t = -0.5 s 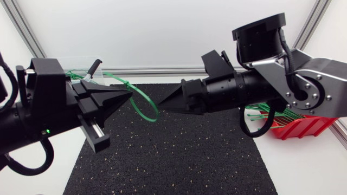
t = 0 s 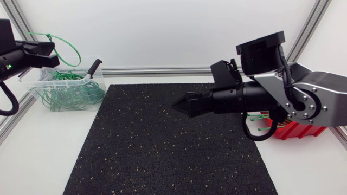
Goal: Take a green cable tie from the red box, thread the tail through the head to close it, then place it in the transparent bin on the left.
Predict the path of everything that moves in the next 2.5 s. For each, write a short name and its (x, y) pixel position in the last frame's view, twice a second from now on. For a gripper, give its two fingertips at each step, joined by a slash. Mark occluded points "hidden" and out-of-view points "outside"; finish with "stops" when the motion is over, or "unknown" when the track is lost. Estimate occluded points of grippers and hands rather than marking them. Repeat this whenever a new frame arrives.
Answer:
green looped cable tie: (62, 49) (51, 49) (63, 70) (67, 78) stops
robot's left gripper: (57, 46)/(57, 46) (44, 46)/(45, 46) (42, 65)/(66, 66) (33, 76)/(64, 78) (27, 101)/(61, 103) (28, 116)/(63, 116)
robot's right gripper: (168, 107)/(188, 104) (182, 111)/(203, 105) (198, 112)/(219, 104) (238, 108)/(263, 102) (258, 114)/(287, 108) (266, 117)/(297, 114)

